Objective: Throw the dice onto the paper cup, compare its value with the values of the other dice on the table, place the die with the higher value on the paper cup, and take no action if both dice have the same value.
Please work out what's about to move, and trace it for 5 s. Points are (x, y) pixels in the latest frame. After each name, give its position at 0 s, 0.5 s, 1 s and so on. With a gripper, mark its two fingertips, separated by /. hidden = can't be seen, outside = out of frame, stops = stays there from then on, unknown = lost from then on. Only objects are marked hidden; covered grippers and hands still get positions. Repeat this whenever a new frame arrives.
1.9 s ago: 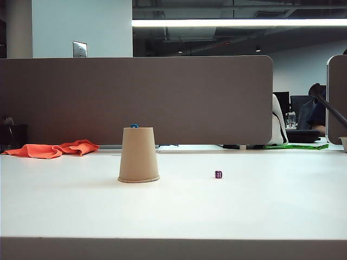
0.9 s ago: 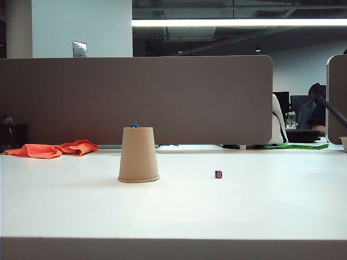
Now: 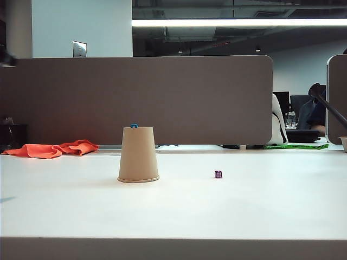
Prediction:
robot's left gripper: (13, 59)/(14, 59) (61, 66)/(62, 66) (70, 79)/(71, 79) (108, 91)/(108, 91) (117, 108)/(118, 108) (126, 111)/(131, 113) (138, 110)/(142, 111) (135, 120)/(139, 121) (136, 125)/(140, 127) stops
robot's right gripper: outside (338, 44)/(338, 44) (282, 84)/(282, 84) (273, 75)/(273, 75) (273, 75)/(273, 75) (273, 79)/(273, 79) stops

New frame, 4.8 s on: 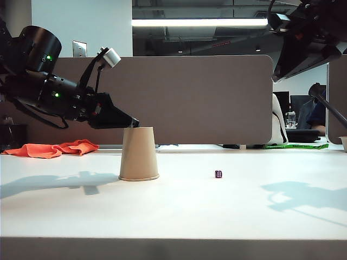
blue die: (135, 126) (129, 115) (104, 124) (80, 147) (82, 161) (113, 161) (118, 161) stops
robot's left gripper: (137, 125)/(138, 126) (138, 108)/(139, 108) (98, 121)/(101, 121) (79, 143)/(82, 143) (64, 151)/(70, 151) (72, 147)/(73, 147) (84, 125)/(84, 125) (84, 124)/(84, 124) (88, 125)/(93, 127) (109, 141)/(115, 144) (116, 144)/(123, 147)

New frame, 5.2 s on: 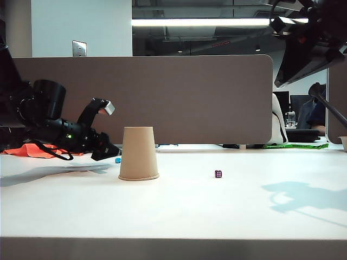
blue die: (118, 161) hidden hidden hidden (118, 161) hidden hidden hidden (122, 131) (121, 123) (123, 116)
robot's left gripper: (116, 149)/(123, 153) (114, 155)/(121, 159) (113, 158)/(120, 162) (114, 157)/(121, 161) (117, 157)/(122, 160) (121, 157)/(125, 160) (122, 158)/(124, 159) (123, 158)/(124, 159) (124, 133)/(125, 134) (121, 120)/(122, 120) (122, 109)/(123, 108)
robot's right gripper: (276, 85)/(276, 85) (276, 85)/(276, 85) (276, 86)/(276, 86) (277, 86)/(277, 86) (277, 86)/(277, 86) (277, 86)/(277, 86) (277, 87)/(277, 87) (278, 89)/(278, 89) (277, 87)/(277, 87) (272, 79)/(272, 79) (272, 79)/(272, 79)

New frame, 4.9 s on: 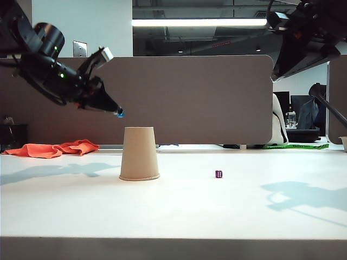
blue die: (120, 115) (132, 118) (141, 118) (139, 120) (137, 123) (136, 124) (136, 124) (134, 125) stops
robot's left gripper: (120, 112)/(122, 112) (129, 112)/(130, 112) (142, 114)/(143, 114) (140, 117)/(141, 117) (138, 121)/(139, 121) (137, 120)/(139, 121) (136, 121)/(138, 122) (135, 122)/(138, 123) (133, 127)/(135, 127) (139, 120)/(141, 120) (137, 80)/(139, 79)
robot's right gripper: (272, 79)/(272, 79) (273, 79)/(273, 79) (277, 86)/(277, 86) (277, 86)/(277, 86) (277, 86)/(277, 86) (273, 86)/(273, 86) (273, 86)/(273, 86) (273, 86)/(273, 86) (272, 85)/(272, 85) (272, 85)/(272, 85) (267, 64)/(267, 64)

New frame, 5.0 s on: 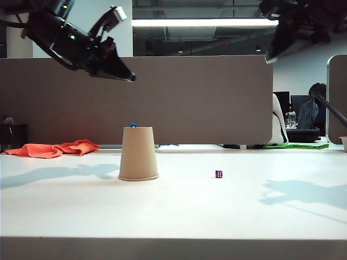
robot's left gripper: (134, 79)/(136, 78) (115, 53)/(116, 53) (99, 43)/(99, 43) (83, 14)/(84, 14) (67, 15)/(68, 15) (44, 5)/(45, 5) (9, 3)/(9, 3) outside outside outside outside
robot's right gripper: (267, 60)/(267, 60) (328, 33)/(328, 33) outside outside outside outside outside outside outside outside outside

